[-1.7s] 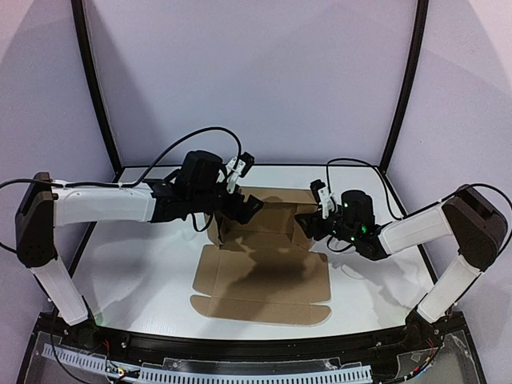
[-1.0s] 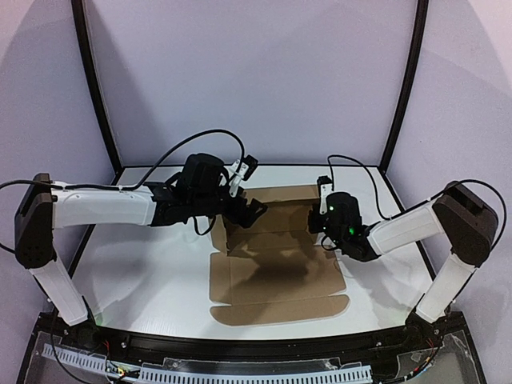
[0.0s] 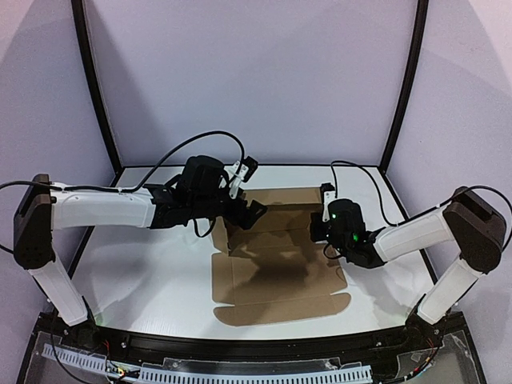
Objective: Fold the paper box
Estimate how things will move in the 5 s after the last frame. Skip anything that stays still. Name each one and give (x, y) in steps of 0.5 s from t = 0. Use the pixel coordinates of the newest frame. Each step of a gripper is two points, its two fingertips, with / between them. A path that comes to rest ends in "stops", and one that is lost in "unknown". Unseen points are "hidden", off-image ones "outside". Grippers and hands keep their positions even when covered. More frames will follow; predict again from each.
left gripper: (266, 209)/(254, 202) (266, 209)/(254, 202) (266, 209)/(254, 202) (268, 207)/(256, 200) (271, 204)/(259, 196) stops
right gripper: (310, 214)/(316, 213) (308, 214)/(315, 214) (305, 215)/(313, 215) (306, 221)/(316, 220) (313, 232)/(323, 229) (314, 233)/(323, 231) (313, 227)/(320, 226) (313, 222)/(319, 222) (313, 207)/(324, 214) (296, 200)/(312, 194) (292, 209)/(308, 201)

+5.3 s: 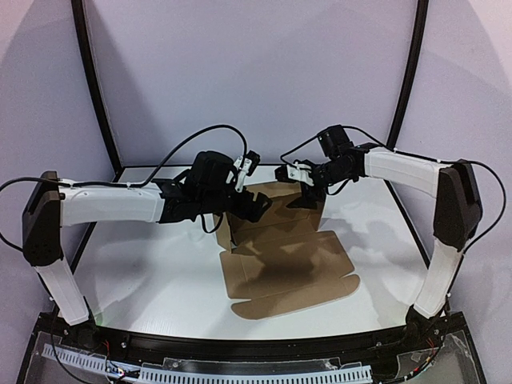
brown cardboard box: (282, 246) (282, 246) (282, 246) (282, 246) (282, 244) (277, 242) (273, 240) stops
left gripper: (271, 203)/(260, 194) (246, 208)/(235, 200) (198, 215)/(187, 208) (231, 240)/(225, 229) (237, 230)/(231, 221) (236, 225)/(233, 213) (244, 217)/(243, 208) (248, 209)/(239, 206) (240, 223)/(227, 218) (241, 212)/(232, 208) (244, 208)/(237, 204)

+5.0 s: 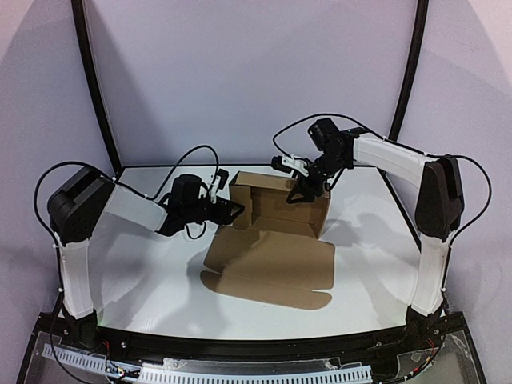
left gripper: (244, 208)/(238, 204) (250, 204)/(242, 198) (245, 207)/(242, 197) (246, 208)/(243, 197) (247, 209)/(243, 198) (238, 220)/(234, 209) (241, 211)/(238, 201) (242, 209)/(240, 198) (234, 204)/(222, 204) (196, 205)/(176, 204) (171, 202)/(152, 202)
right gripper: (286, 202)/(300, 194) (287, 202)/(301, 194) (289, 202)/(302, 194) (288, 202)/(301, 194) (286, 203)/(300, 195) (285, 207)/(298, 198) (284, 209)/(298, 200) (283, 210)/(298, 201) (284, 212)/(298, 203) (285, 209)/(298, 202) (283, 194)/(296, 187)

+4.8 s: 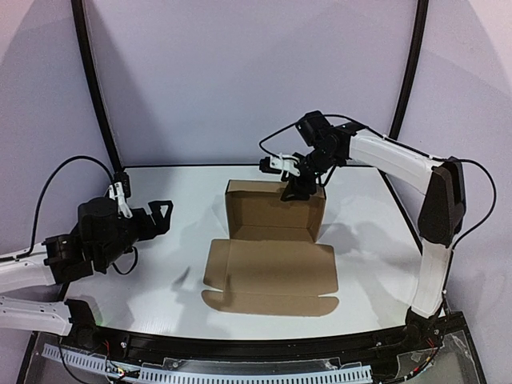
brown cardboard box: (273, 247) (274, 234) (288, 208) (294, 201) (293, 201) (270, 209) (251, 214) (243, 215) (220, 216) stops
left gripper: (171, 203)/(151, 203) (171, 199)/(153, 199) (177, 188)/(160, 185) (197, 188)/(182, 182) (209, 195)/(195, 186) (190, 192)/(175, 182) (174, 205)/(157, 194) (172, 230)/(152, 221) (157, 209)/(138, 201) (152, 203)/(138, 198) (167, 202)/(158, 195)
right gripper: (281, 199)/(294, 192) (288, 183)/(300, 176) (307, 202)/(320, 176) (326, 186)/(338, 165) (317, 214)/(329, 196) (302, 219)/(317, 203) (291, 210)/(306, 196) (287, 204)/(301, 189) (286, 223)/(303, 204) (277, 195)/(290, 173) (268, 190)/(275, 169)

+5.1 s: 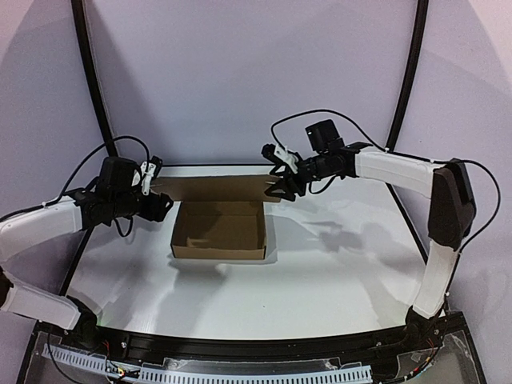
brown cardboard box: (218, 215) (216, 208) (228, 213) (229, 214) (225, 209) (228, 205) (233, 202) (236, 195) (232, 207) (234, 214) (234, 212)
left gripper: (173, 202)/(164, 194) (175, 199)/(166, 191) (159, 199)/(146, 193) (174, 198)/(162, 188) (173, 190)/(164, 181) (180, 189)/(172, 178) (191, 192)/(184, 175) (194, 194)/(186, 177) (192, 205)/(183, 189) (190, 212)/(182, 207) (191, 209)/(184, 202)
right gripper: (266, 192)/(271, 173) (264, 179)/(270, 170) (281, 175)/(287, 170) (283, 174)/(289, 167) (274, 174)/(280, 168) (272, 177)/(276, 167) (271, 183)/(274, 166) (268, 167)/(271, 148) (267, 182)/(270, 164) (274, 197)/(278, 176) (273, 197)/(278, 177)

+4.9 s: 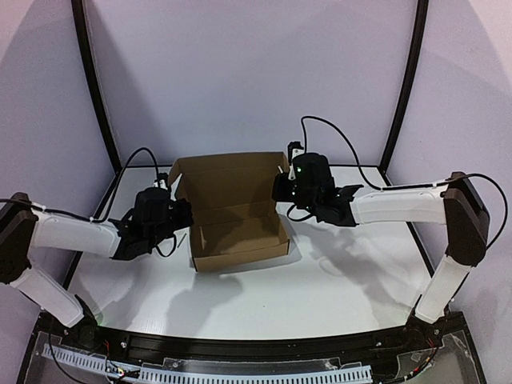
brown cardboard box: (234, 212) (234, 214) (236, 227) (225, 231) (224, 241) (223, 243) (223, 245) (229, 249) (234, 256) (242, 262) (248, 267)
left gripper: (191, 208)/(184, 201) (191, 211)/(184, 207) (207, 236)/(199, 235) (194, 228)/(176, 228) (145, 223)/(120, 225) (171, 229)/(154, 219) (194, 236)/(184, 217) (199, 244)/(192, 225) (201, 245)/(191, 230) (208, 252)/(193, 236) (210, 258)/(195, 240)
right gripper: (273, 195)/(278, 175) (275, 203)/(278, 183) (280, 214)/(280, 194) (272, 202)/(279, 205) (267, 202)/(274, 203) (269, 222)/(285, 221) (279, 232)/(302, 224) (275, 202)/(300, 186) (244, 231)/(260, 216) (241, 245)/(255, 231) (241, 253)/(256, 239)

